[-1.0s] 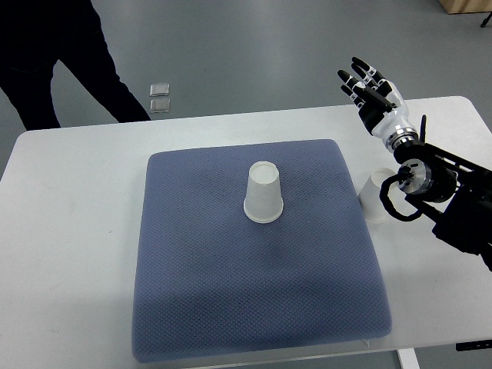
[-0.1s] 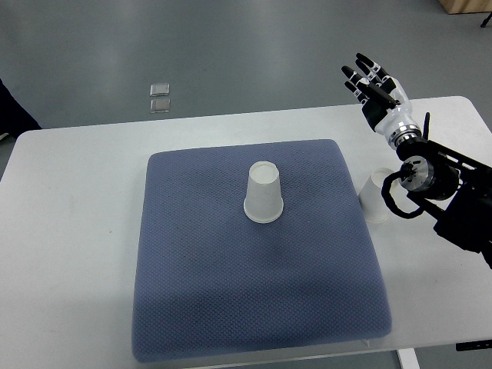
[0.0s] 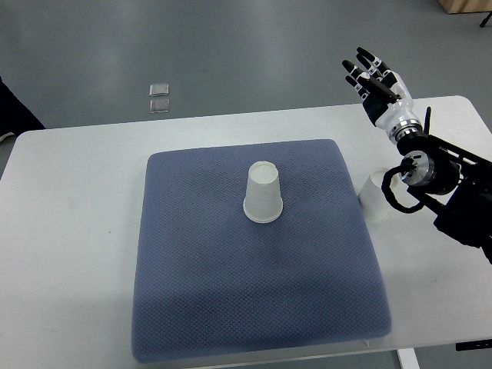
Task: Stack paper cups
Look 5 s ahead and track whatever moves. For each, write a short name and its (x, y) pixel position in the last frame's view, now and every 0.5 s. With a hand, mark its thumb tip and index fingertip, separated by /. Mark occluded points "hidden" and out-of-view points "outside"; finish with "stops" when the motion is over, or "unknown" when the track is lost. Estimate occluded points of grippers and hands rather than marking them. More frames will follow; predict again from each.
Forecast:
white paper cup: (378, 196) (378, 196) (378, 196) (378, 196) (378, 196) (378, 196) (378, 196) (378, 196) (378, 196) (376, 188) (358, 152)
white and black robot hand: (344, 62)/(358, 49) (348, 38)/(363, 19) (352, 68)/(353, 34) (399, 163)/(373, 135) (389, 204)/(357, 185) (386, 212)/(355, 195) (388, 211)/(359, 193) (385, 213)/(358, 196) (381, 207)/(361, 193) (377, 195)/(358, 183) (361, 159)/(342, 147)

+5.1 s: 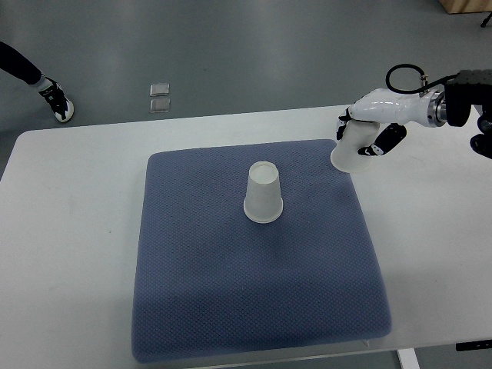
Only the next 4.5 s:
white paper cup: (354, 145) (318, 150) (282, 154) (269, 159) (264, 188) stops
white and black robot hand: (358, 152)/(338, 139) (323, 156)/(301, 145) (289, 161)/(263, 150) (275, 165)/(249, 156) (282, 173)/(250, 158) (287, 145)/(255, 123) outside (327, 49)/(341, 37) (325, 63)/(340, 50) (324, 81)/(338, 69)

